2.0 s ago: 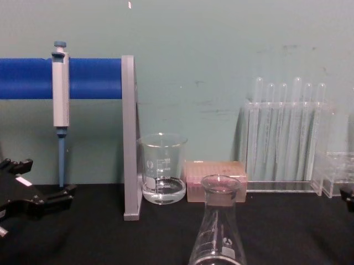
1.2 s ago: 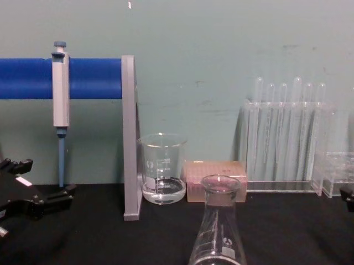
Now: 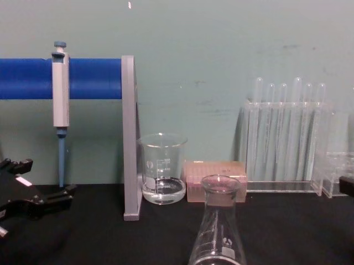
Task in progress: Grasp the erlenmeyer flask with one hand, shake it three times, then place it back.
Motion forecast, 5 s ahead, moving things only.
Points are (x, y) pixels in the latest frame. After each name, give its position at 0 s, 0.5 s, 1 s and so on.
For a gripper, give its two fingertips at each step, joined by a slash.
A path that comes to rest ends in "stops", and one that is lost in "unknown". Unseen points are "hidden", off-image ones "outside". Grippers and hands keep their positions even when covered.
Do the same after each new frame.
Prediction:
robot's right gripper: (344, 183)/outside (321, 197)/(350, 166) (286, 209)/(306, 172) (250, 207)/(271, 173) (228, 203)/(250, 172) (212, 206)/(234, 176) (203, 210)/(226, 181) (200, 213)/(223, 185) (197, 215)/(219, 187) stops

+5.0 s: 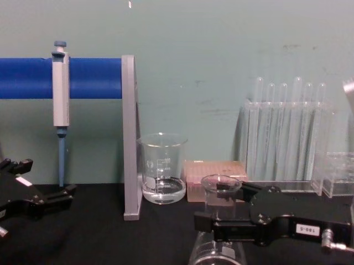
glass erlenmeyer flask: (218, 237) (218, 237) (219, 237) (219, 237) (220, 231) (227, 199) (248, 146) (260, 126) (235, 133) (190, 145) (164, 151)
robot's right gripper: (195, 217)/(217, 187) (196, 216)/(217, 187) (199, 210)/(212, 192) (201, 207)/(211, 194) (201, 207)/(211, 194) (211, 158)/(223, 148) (238, 94)/(253, 88) (255, 82)/(271, 78) (251, 86)/(267, 82) (186, 98)/(202, 91) (142, 104)/(158, 96)

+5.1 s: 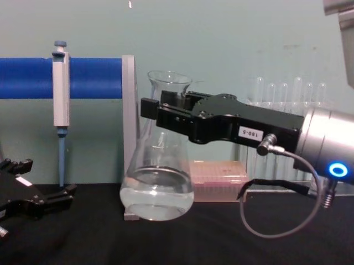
glass erlenmeyer flask: (161, 151) (251, 138) (246, 141) (218, 147) (205, 151) (256, 146) (306, 141) (318, 141) (240, 149) (202, 156) (202, 161)
robot's right gripper: (146, 103)/(162, 95) (232, 94)/(249, 88) (317, 98)/(336, 93) (253, 100)/(270, 95) (169, 108)/(187, 100) (193, 97)/(210, 90) (295, 97)/(313, 92) (310, 99)/(329, 95) (228, 105)/(245, 99) (187, 110)/(204, 103) (187, 110)/(204, 102)

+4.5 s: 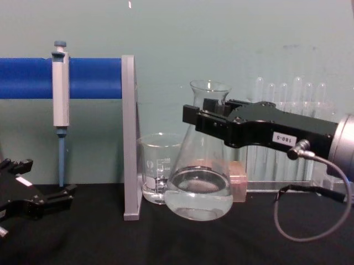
glass erlenmeyer flask: (202, 156) (202, 161) (202, 165) (204, 181) (206, 202) (208, 219) (203, 226) (202, 230) (201, 234) stops
robot's right gripper: (187, 110)/(204, 103) (187, 110)/(204, 102) (188, 114)/(204, 107) (188, 135)/(203, 127) (190, 159)/(204, 150) (189, 181)/(203, 171) (185, 189)/(198, 178) (182, 195)/(196, 184) (182, 199)/(195, 189) stops

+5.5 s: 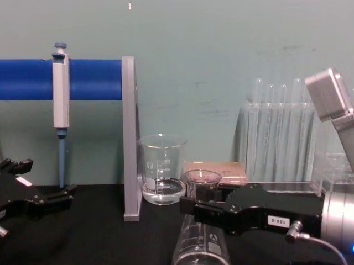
robot's right gripper: (183, 202)/(196, 192) (177, 210)/(202, 190) (175, 210)/(204, 187) (175, 210)/(204, 186) (180, 214)/(208, 191) (203, 217)/(230, 194) (244, 192)/(272, 176) (267, 147)/(304, 138) (277, 159)/(318, 154) (276, 185)/(316, 179) (276, 188)/(315, 182)

